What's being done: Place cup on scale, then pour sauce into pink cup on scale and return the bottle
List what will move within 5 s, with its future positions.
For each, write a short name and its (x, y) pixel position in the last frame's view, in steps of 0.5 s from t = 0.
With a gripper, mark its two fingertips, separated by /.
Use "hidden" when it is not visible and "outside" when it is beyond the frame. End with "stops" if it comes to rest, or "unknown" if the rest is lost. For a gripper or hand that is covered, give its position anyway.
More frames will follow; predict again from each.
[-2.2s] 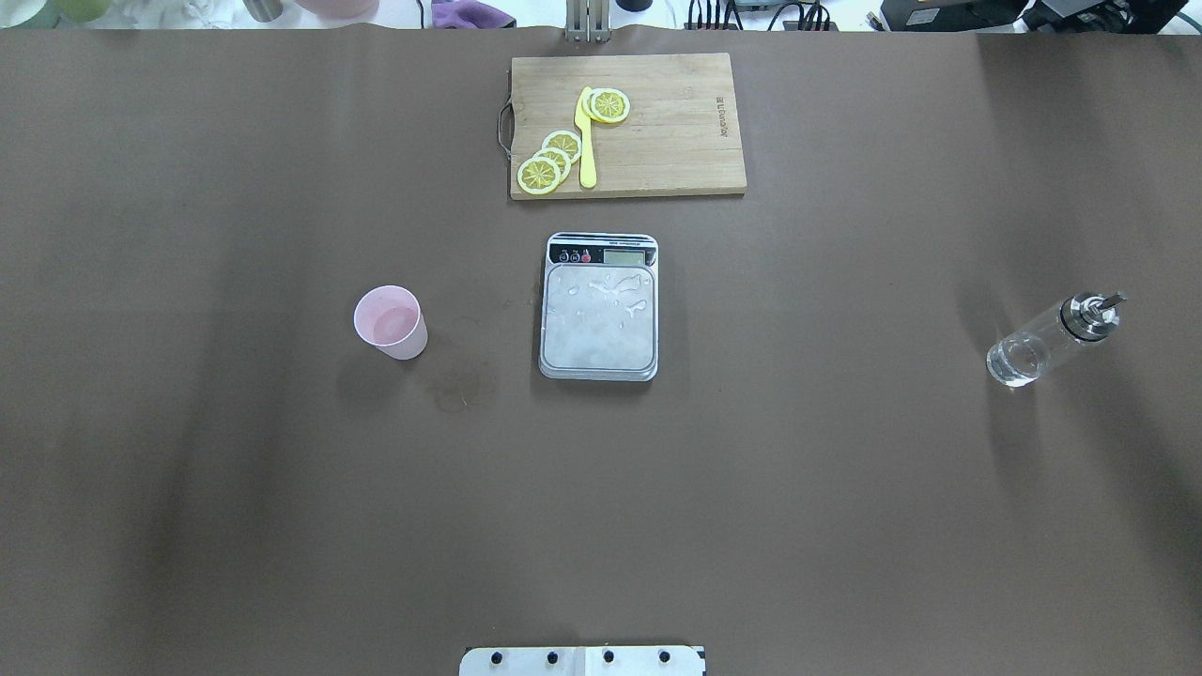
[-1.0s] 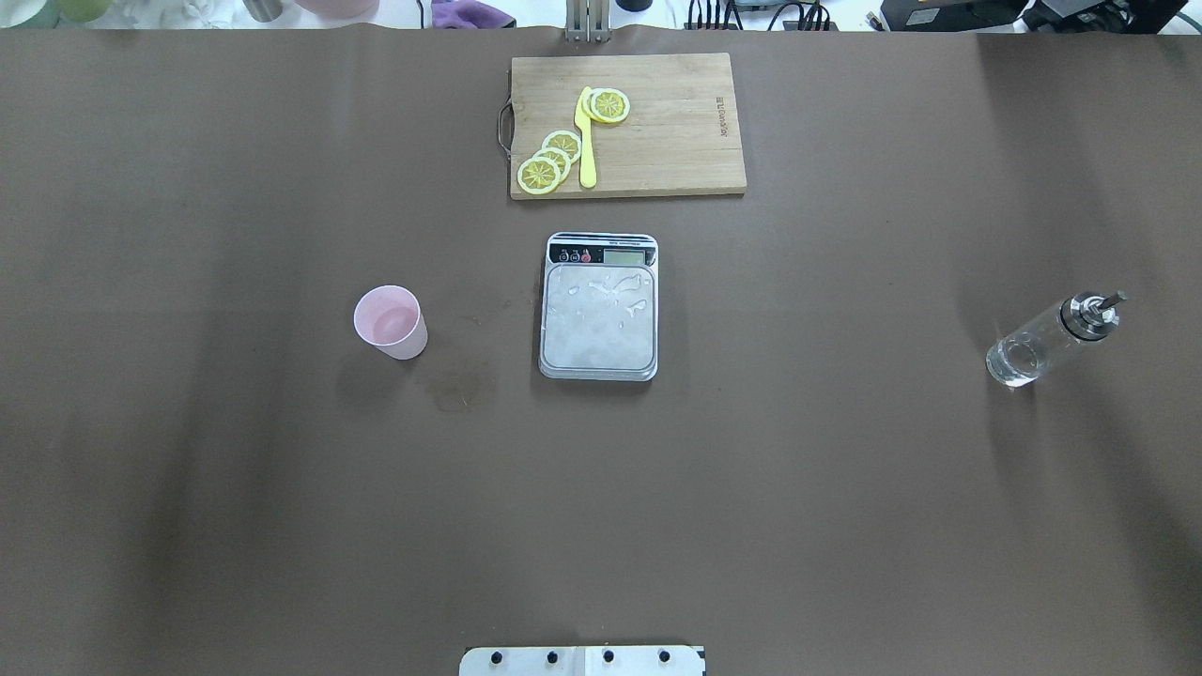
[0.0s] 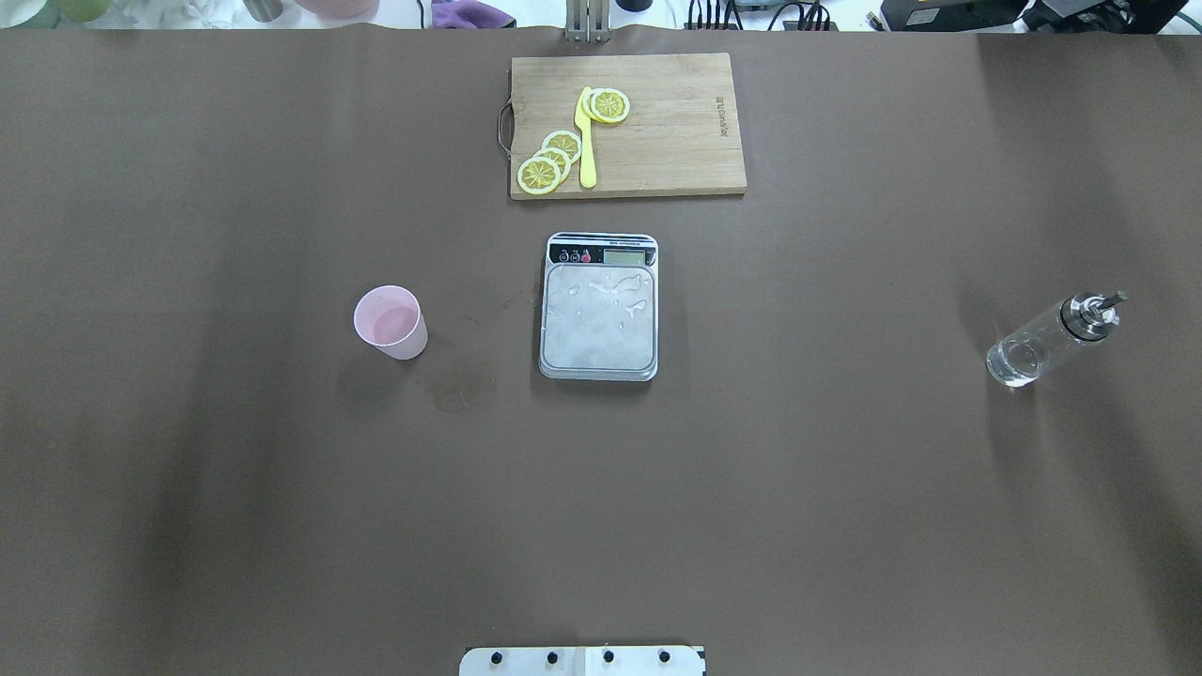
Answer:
pink plastic cup: (391, 321) (391, 321) (391, 321) (391, 321) (391, 321) (391, 321) (389, 325) (436, 306) (500, 294) (566, 289) (586, 294)
robot's left gripper: outside outside/(2, 282) (150, 313)/(218, 309) (293, 328)/(360, 325) (309, 327)/(373, 325) (319, 324)/(377, 322) (350, 329)/(362, 329) (396, 312)/(398, 312) (484, 273)/(486, 273) (544, 283)/(546, 283) (555, 301)/(557, 300)

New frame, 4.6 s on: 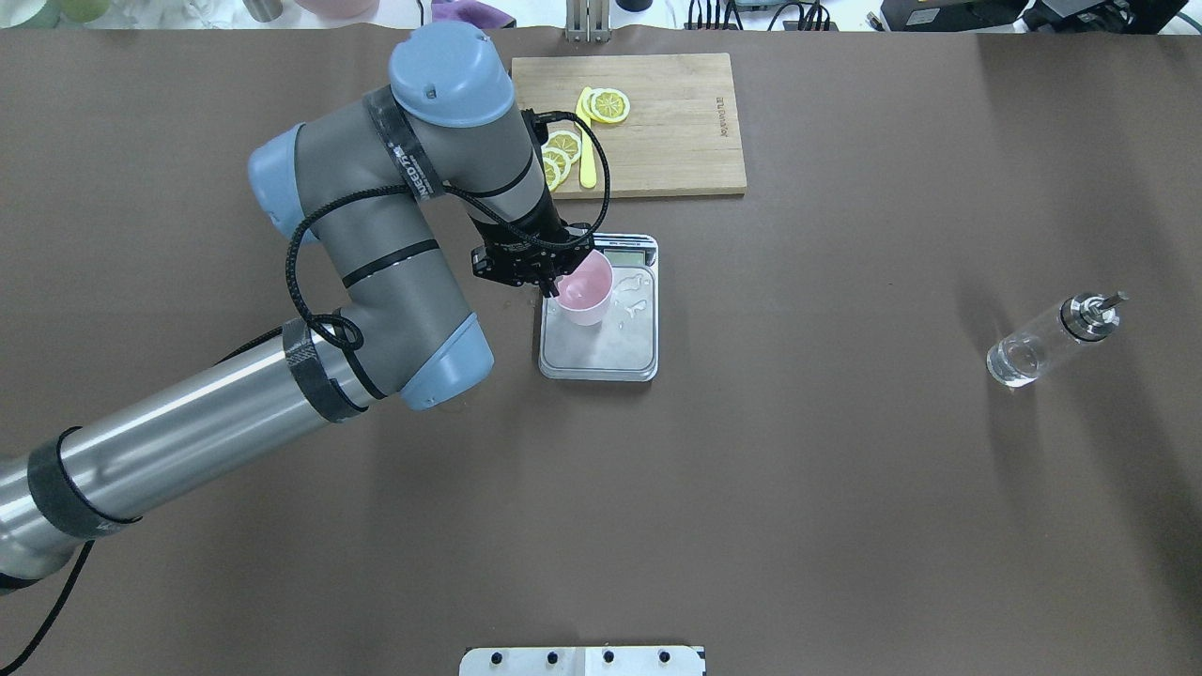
robot's left gripper: (548, 290)/(550, 290) (556, 301)/(559, 301) (535, 293)/(580, 283) (471, 274)/(545, 256) (443, 272)/(517, 253) (411, 266)/(486, 246) (393, 254)/(467, 232) (386, 247)/(460, 225) stops
robot's right gripper: outside outside outside outside outside (1184, 376)/outside (1113, 386)/(1143, 338) (1076, 382)/(1108, 335) (1059, 378)/(1093, 330) (1049, 371)/(1084, 322) (1027, 359)/(1062, 310)

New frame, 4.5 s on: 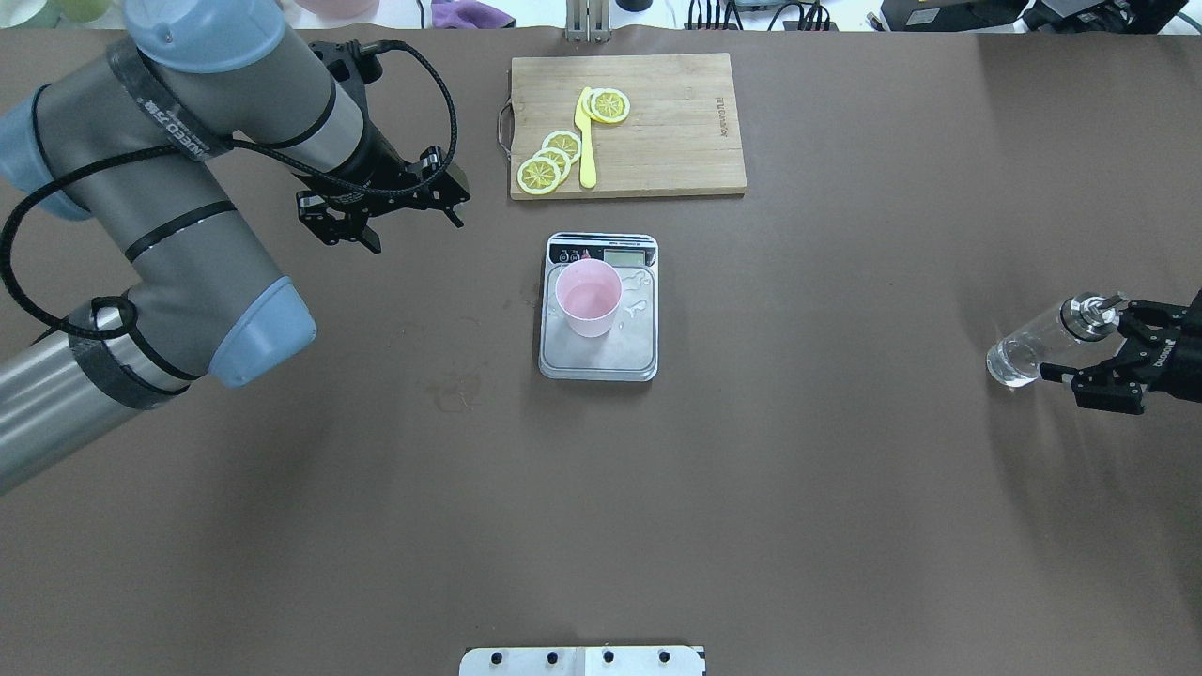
glass bottle with metal spout: (1052, 340) (1051, 336) (1049, 333) (1048, 329) (1001, 290) (944, 251) (900, 237) hidden hidden hidden (739, 289)
robot's left gripper: (381, 244)/(455, 221) (378, 243)/(453, 220) (375, 240)/(450, 216) (374, 239)/(449, 216) (367, 226)/(443, 202) (335, 204)/(410, 177) (236, 184)/(313, 167) (124, 179)/(204, 174) (28, 176)/(109, 182) (12, 176)/(94, 182) (10, 175)/(93, 181)
robot's right gripper: (1049, 371)/(1084, 322) (1028, 359)/(1063, 311) (1024, 352)/(1057, 307) (1020, 345)/(1044, 312) (991, 322)/(1014, 288) (914, 266)/(946, 235) (789, 270)/(828, 238) (716, 304)/(756, 267) (729, 318)/(763, 275) (723, 312)/(752, 267) (736, 310)/(759, 264)

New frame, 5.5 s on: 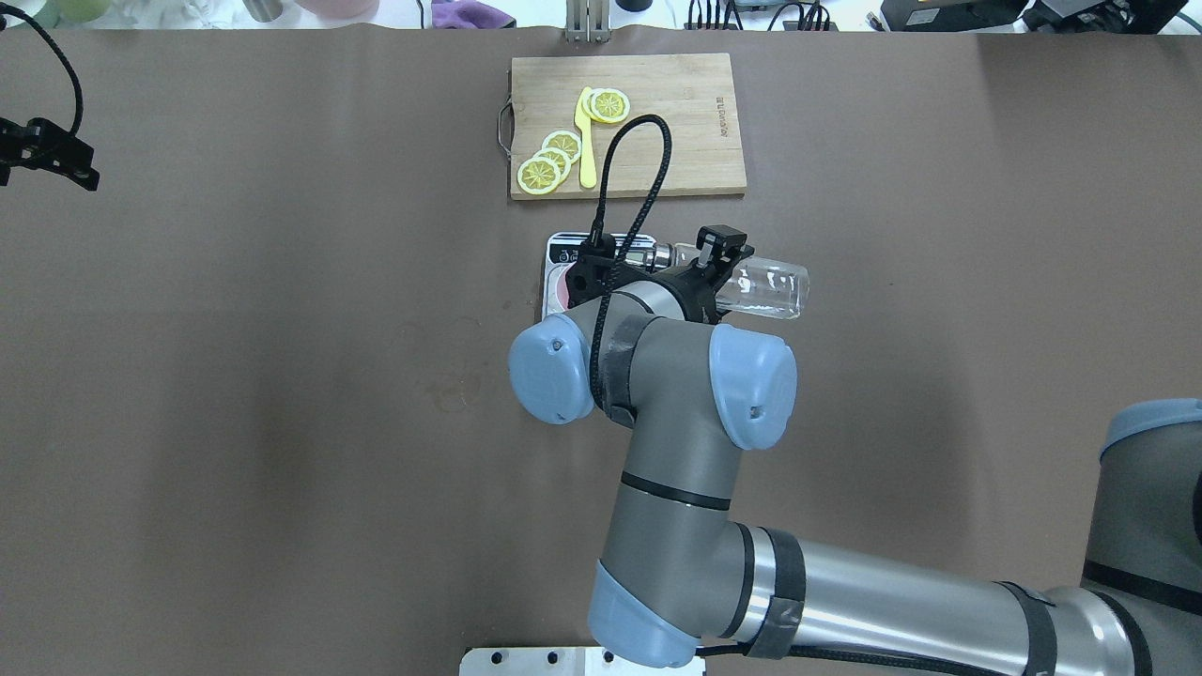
glass bottle with metal spout: (723, 276) (723, 266) (727, 259) (731, 252) (735, 245) (773, 261) (801, 270) (873, 248) (979, 233) (1068, 260) (1111, 286)
robot's right gripper: (732, 300)/(749, 251) (738, 286)/(745, 233) (747, 269)/(739, 214) (749, 259)/(734, 204) (749, 261)/(740, 205) (793, 290)/(803, 234) (812, 296)/(845, 244) (903, 265)/(944, 222) (993, 263)/(1033, 225) (1051, 285)/(1085, 250) (1078, 299)/(1108, 268)

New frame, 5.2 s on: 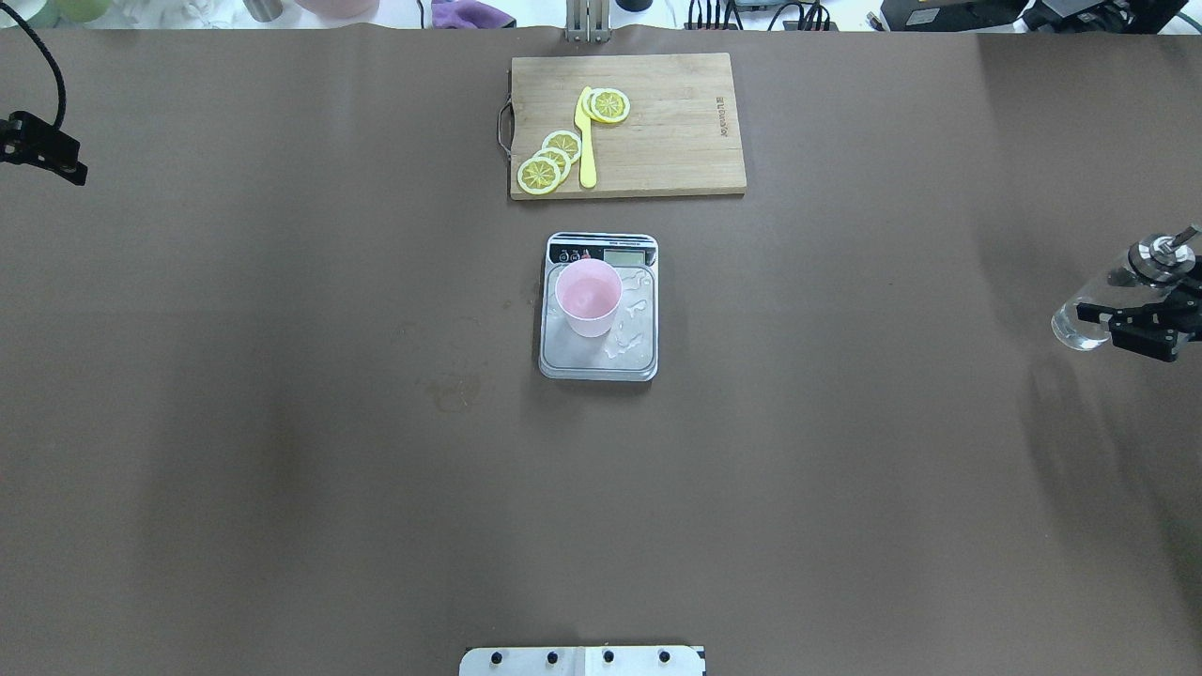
glass bottle with metal spout: (1121, 293) (1129, 305) (1133, 312) (1132, 322) (1131, 332) stops
robot's left gripper: outside/(79, 177) outside/(79, 176) outside/(78, 174) outside/(76, 173) outside/(76, 173) outside/(76, 173) outside/(75, 174) outside/(70, 178) outside/(57, 182) outside outside
robot's right gripper: (1089, 311)/(1117, 278) (1099, 323)/(1124, 289) (1103, 332)/(1127, 299) (1102, 337)/(1125, 304) (1119, 355)/(1150, 308) (1187, 404)/outside outside outside outside outside outside

